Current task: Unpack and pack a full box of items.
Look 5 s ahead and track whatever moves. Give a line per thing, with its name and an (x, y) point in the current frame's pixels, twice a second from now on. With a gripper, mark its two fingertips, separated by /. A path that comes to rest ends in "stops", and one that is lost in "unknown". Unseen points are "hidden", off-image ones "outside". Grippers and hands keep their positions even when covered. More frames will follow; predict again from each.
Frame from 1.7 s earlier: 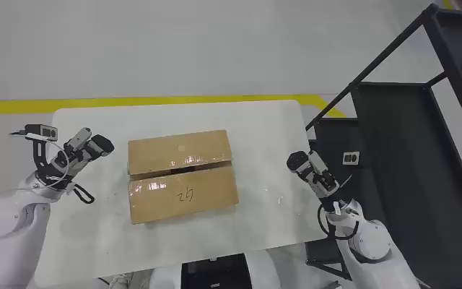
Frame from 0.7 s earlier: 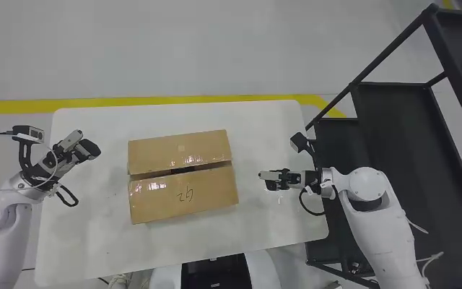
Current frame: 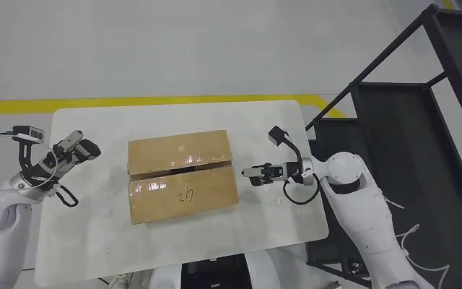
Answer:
brown cardboard box: (183, 176) (183, 176) (179, 178) (175, 180) (173, 184) (173, 186) (173, 186) (173, 186) (173, 186) (175, 186) (177, 186)
robot's left gripper: (99, 142)/(78, 133) (99, 142)/(78, 133) (101, 142)/(81, 131) (104, 143)/(87, 132) (111, 146)/(97, 135) (114, 147)/(102, 137) (113, 147)/(99, 137) (112, 145)/(96, 136) (117, 152)/(100, 144) (127, 182)/(122, 182) (127, 182)/(122, 182)
robot's right gripper: (244, 172)/(250, 177) (232, 168)/(238, 172) (236, 187)/(233, 187) (240, 215)/(230, 207) (229, 242)/(218, 224) (211, 276)/(205, 250) (196, 269)/(201, 247) (190, 256)/(202, 236) (191, 255)/(201, 235) (193, 262)/(202, 240) (193, 262)/(202, 240)

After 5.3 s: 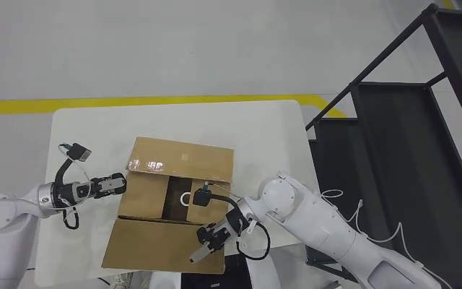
white tape roll: (187, 199) (187, 199) (187, 199) (187, 199) (187, 199) (188, 199) (188, 199) (188, 199) (188, 199) (188, 197) (191, 191)
robot's left gripper: (127, 182)/(122, 182) (127, 182)/(122, 182) (128, 181)/(122, 179) (134, 174)/(123, 174) (140, 167)/(130, 164) (148, 140)/(133, 136) (158, 114)/(158, 104) (159, 113)/(170, 102) (158, 113)/(169, 102) (152, 112)/(163, 100) (152, 115)/(163, 103)
robot's right gripper: (193, 262)/(202, 240) (193, 262)/(202, 240) (193, 262)/(202, 240) (193, 262)/(202, 240) (193, 262)/(202, 240) (193, 262)/(202, 240) (193, 262)/(202, 240) (193, 262)/(202, 240) (188, 280)/(201, 253) (185, 265)/(207, 241) (191, 247)/(215, 224)

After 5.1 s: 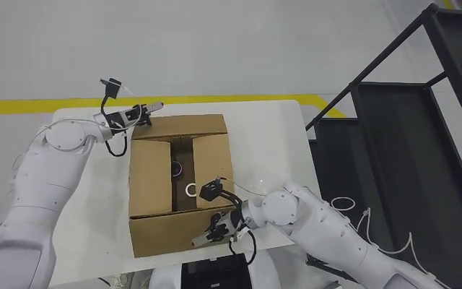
brown cardboard box: (181, 178) (181, 178) (181, 178) (181, 178) (181, 178) (177, 179) (170, 181) stops
hollow metal cylinder: (175, 169) (175, 169) (175, 169) (175, 169) (175, 169) (170, 170) (164, 171) (164, 171) hidden hidden hidden
white tape roll: (192, 190) (192, 190) (192, 190) (192, 190) (192, 190) (188, 191) (182, 193) (182, 193) (182, 193) (182, 193) hidden
robot's left gripper: (152, 116)/(162, 104) (139, 103)/(140, 90) (116, 138)/(102, 130) (111, 168)/(94, 159) (106, 175)/(87, 170) (102, 177)/(81, 173) (101, 176)/(79, 173) (61, 176)/(12, 180) (54, 179)/outside (55, 179)/outside (62, 176)/(3, 181)
robot's right gripper: (192, 245)/(216, 223) (191, 260)/(205, 233) (176, 215)/(192, 198) (157, 183)/(183, 177) (152, 180)/(178, 180) (143, 180)/(165, 184) (127, 207)/(141, 201) (94, 226)/(117, 212) (90, 220)/(114, 207) (90, 221)/(114, 207) (66, 230)/(98, 209)

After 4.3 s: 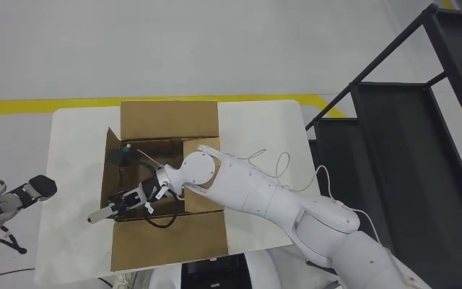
robot's left gripper: (54, 179)/outside (61, 177)/(7, 179) (58, 162)/outside (74, 146)/(34, 136) (84, 150)/(53, 136) (103, 156)/(84, 139) (117, 153)/(101, 135) (90, 147)/(63, 136) (135, 166)/(123, 164) (177, 165)/(187, 159) (182, 161)/(194, 155)
robot's right gripper: (90, 220)/(114, 207) (74, 229)/(102, 209) (60, 235)/(94, 215) (55, 235)/(89, 215) (74, 213)/(96, 195) (132, 217)/(146, 194) (161, 224)/(171, 201) (172, 222)/(179, 199) (189, 223)/(193, 202) (197, 226)/(198, 206) (200, 227)/(200, 207)

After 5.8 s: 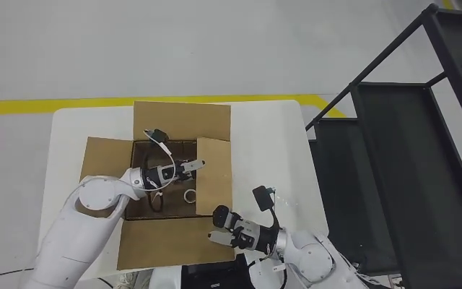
robot's left gripper: (201, 167)/(203, 162) (222, 171)/(224, 172) (232, 171)/(237, 173) (196, 156)/(194, 155) (140, 147)/(129, 140) (109, 159)/(98, 148) (115, 171)/(107, 155) (121, 169)/(112, 153) (89, 161)/(53, 154) (88, 162)/(50, 156) (88, 162)/(50, 156)
robot's right gripper: (211, 239)/(214, 213) (212, 255)/(218, 226) (207, 239)/(216, 216) (220, 230)/(229, 213) (230, 209)/(242, 199) (233, 186)/(249, 184) (216, 182)/(236, 184) (212, 186)/(235, 184) (186, 188)/(215, 178) (160, 178)/(199, 175) (153, 182)/(194, 180)

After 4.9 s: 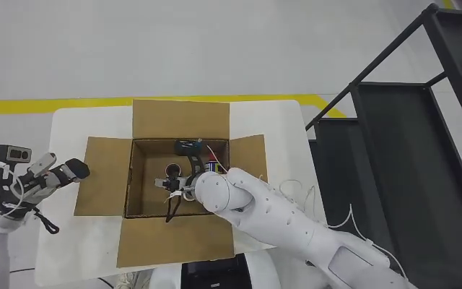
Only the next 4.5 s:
hollow metal cylinder: (173, 171) (173, 171) (173, 171) (173, 171) hidden hidden hidden hidden (159, 175) (197, 175)
robot's right gripper: (153, 182)/(194, 180) (153, 182)/(194, 180) (153, 182)/(194, 180) (155, 178)/(196, 178) (150, 173)/(193, 173) (151, 171)/(192, 172) (160, 170)/(182, 171) (149, 171)/(166, 171) (146, 171)/(165, 170) (194, 175)/(210, 174)

